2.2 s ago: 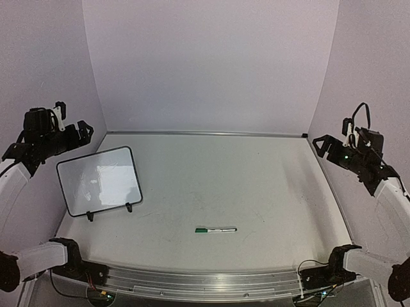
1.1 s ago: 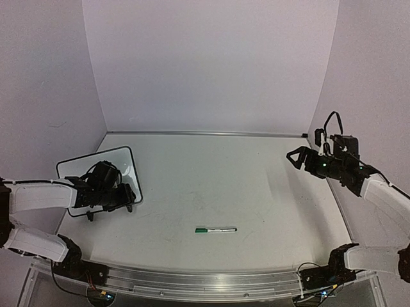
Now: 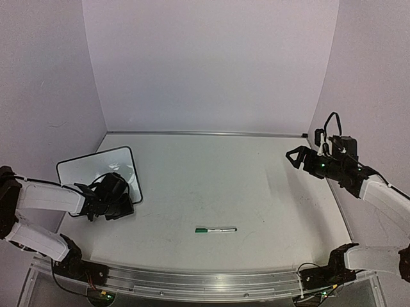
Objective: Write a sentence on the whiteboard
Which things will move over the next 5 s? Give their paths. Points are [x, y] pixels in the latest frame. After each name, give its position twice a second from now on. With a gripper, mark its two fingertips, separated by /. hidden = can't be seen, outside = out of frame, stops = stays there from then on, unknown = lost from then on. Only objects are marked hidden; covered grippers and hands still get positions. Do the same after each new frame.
small black-framed whiteboard: [100, 181] [100, 181] [104, 180] [113, 178] [136, 174] [159, 170] [171, 168] stops
left gripper: [133, 206]/[127, 204] [131, 206]/[128, 205] [136, 205]/[132, 204] [145, 204]/[141, 203] [167, 202]/[163, 201] [188, 200]/[185, 199] [201, 199]/[195, 198] [205, 204]/[198, 201] [208, 213]/[203, 209] [212, 229]/[211, 226] [213, 233]/[211, 230]
right gripper: [286, 155]/[290, 152] [286, 155]/[290, 152] [287, 156]/[291, 153] [288, 157]/[292, 155] [288, 158]/[292, 156] [288, 159]/[292, 157] [288, 160]/[292, 158] [288, 162]/[292, 159] [288, 164]/[291, 161] [286, 166]/[290, 163] [286, 167]/[290, 165]

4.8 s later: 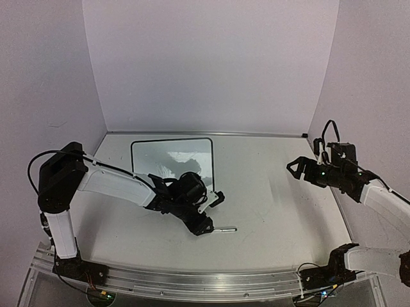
white marker pen: [218, 230] [218, 234] [219, 236] [219, 235] [219, 235] [214, 234] [226, 227] [225, 225] [224, 221] [223, 221] [222, 218]
green marker cap: hidden hidden hidden hidden hidden hidden [208, 237] [208, 233] [206, 231] [206, 232] [204, 229]
left gripper: [213, 230]/[212, 227] [211, 238]/[210, 234] [213, 239]/[212, 236] [215, 237]/[214, 235] [214, 238]/[213, 235] [208, 239]/[207, 236] [216, 234]/[215, 231] [218, 230]/[216, 227] [215, 227]/[214, 224] [215, 228]/[213, 225] [213, 227]/[210, 222]
right gripper: [286, 167]/[290, 164] [286, 168]/[290, 165] [286, 168]/[290, 166] [285, 170]/[289, 168] [285, 170]/[289, 168] [270, 178]/[273, 175] [245, 203]/[246, 200] [227, 218]/[227, 214] [221, 223]/[220, 219] [220, 224]/[218, 221] [218, 221]/[217, 218]

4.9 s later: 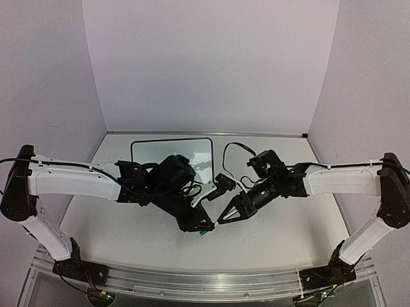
white marker pen: [222, 220] [220, 209] [221, 208] [229, 204] [236, 199] [243, 195] [247, 192] [249, 194] [251, 192] [249, 188] [236, 188]
green marker cap: [205, 232] [202, 217] [202, 217] [197, 221] [192, 225] [187, 227] [183, 224] hidden [189, 234] stops
left gripper: [214, 228]/[212, 223] [209, 226]/[200, 215] [207, 226]/[202, 220] [201, 229]/[198, 224] [196, 232]/[193, 227] [190, 233]/[188, 230] [185, 231]/[183, 228] [186, 234]/[184, 231] [189, 238]/[188, 229] [176, 203]/[172, 194] [149, 160]/[145, 155]
right gripper: [219, 223]/[218, 220] [215, 212]/[215, 209] [216, 211]/[215, 208] [225, 206]/[224, 203] [234, 201]/[233, 198] [241, 196]/[241, 193] [244, 193]/[243, 191] [246, 195]/[246, 192] [248, 193]/[248, 191] [246, 189]/[246, 187] [232, 189]/[232, 187]

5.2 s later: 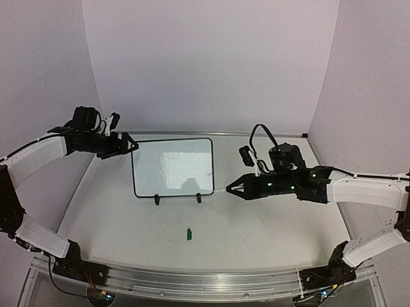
white marker pen: [229, 189] [227, 188] [225, 188] [223, 187] [211, 186] [180, 174] [161, 169] [156, 166] [154, 165] stops
left gripper: [138, 147]/[136, 143] [142, 147]/[138, 143] [147, 150]/[142, 145] [150, 159]/[145, 153] [148, 164]/[143, 157] [141, 156]/[137, 152] [137, 152]/[135, 149] stops
right gripper: [226, 190]/[226, 187] [223, 190]/[223, 187] [222, 189]/[222, 186] [220, 189]/[220, 187] [208, 187]/[208, 185] [177, 175]/[177, 172] [158, 170]/[158, 167] [153, 168]/[153, 165] [151, 166]/[151, 164] stops

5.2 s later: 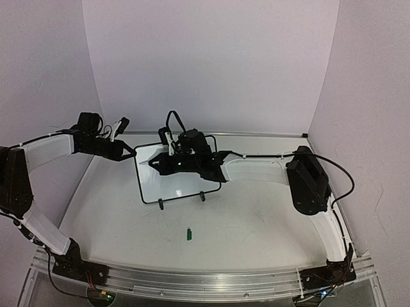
white marker pen: [152, 163] [151, 161] [151, 159] [151, 164] [152, 169] [153, 163] [152, 154] [150, 152] [150, 154] [152, 161] [154, 170]
right gripper: [149, 164]/[149, 162] [148, 162]/[148, 159] [148, 160]/[148, 158] [148, 166]/[148, 163] [149, 171]/[149, 168] [149, 165]/[149, 162] [149, 155]/[149, 153] [147, 153]/[147, 151] [147, 155]/[147, 153] [149, 162]/[149, 160] [151, 171]/[151, 169]

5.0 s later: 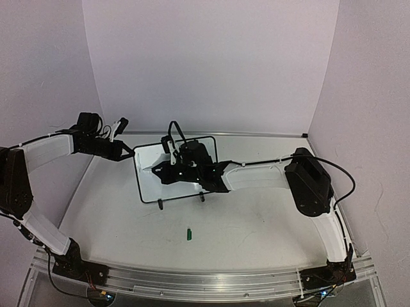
white marker pen: [154, 170] [154, 165] [154, 161] [151, 156] [150, 158] [150, 158] [153, 167] [154, 165] [154, 160] [155, 155] [157, 155]
right gripper: [151, 171]/[151, 169] [151, 167]/[151, 164] [151, 162]/[151, 159] [148, 157]/[148, 155] [147, 159]/[147, 157] [148, 159]/[148, 157] [150, 168]/[150, 165] [151, 167]/[151, 164] [151, 161]/[151, 159] [152, 156]/[152, 154] [154, 156]/[154, 153]

